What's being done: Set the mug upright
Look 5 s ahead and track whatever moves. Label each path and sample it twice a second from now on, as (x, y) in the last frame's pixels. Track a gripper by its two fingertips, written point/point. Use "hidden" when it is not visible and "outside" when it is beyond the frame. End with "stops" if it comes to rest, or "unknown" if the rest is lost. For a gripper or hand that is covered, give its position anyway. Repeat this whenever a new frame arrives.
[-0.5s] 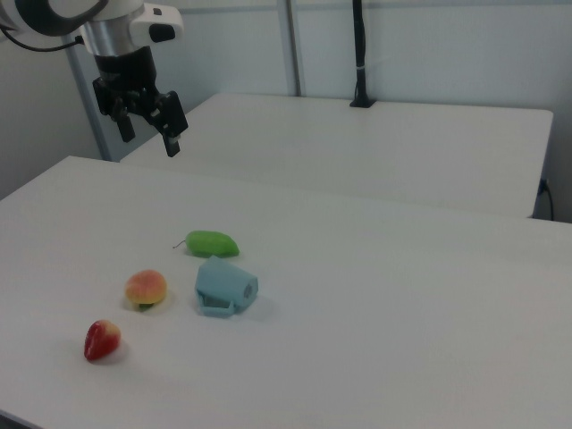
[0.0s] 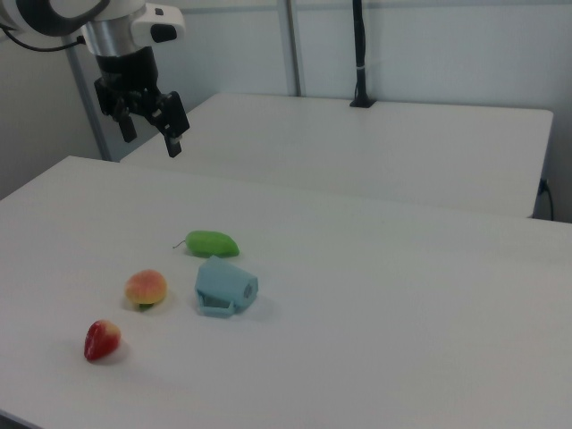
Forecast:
light blue hexagonal mug: (226, 285) (226, 285) (226, 285) (226, 285) (226, 285) (226, 286) (227, 287) (231, 268) (237, 241) (243, 213) (261, 235)
black two-finger gripper: (130, 140)/(175, 156) (133, 152)/(172, 161) (136, 164)/(169, 167) (153, 197)/(180, 196) (173, 235)/(194, 230) (192, 259)/(211, 253) (210, 280)/(228, 272) (223, 267)/(240, 262) (234, 242)/(252, 243) (245, 217)/(263, 223) (261, 236)/(284, 243)

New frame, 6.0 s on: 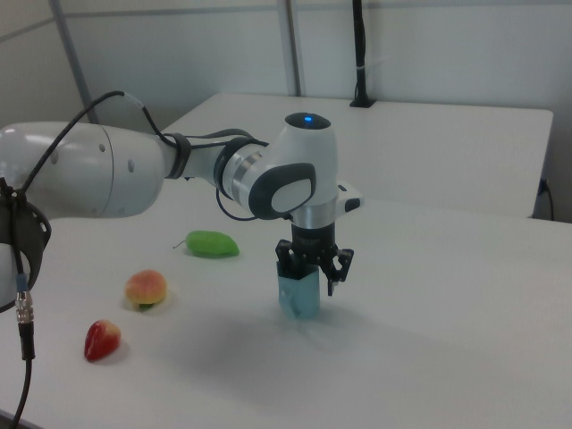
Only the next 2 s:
black two-finger gripper: (295, 285)/(331, 294) (249, 217)/(289, 230) (204, 148)/(247, 166) (155, 133)/(197, 152) (119, 131)/(161, 149)

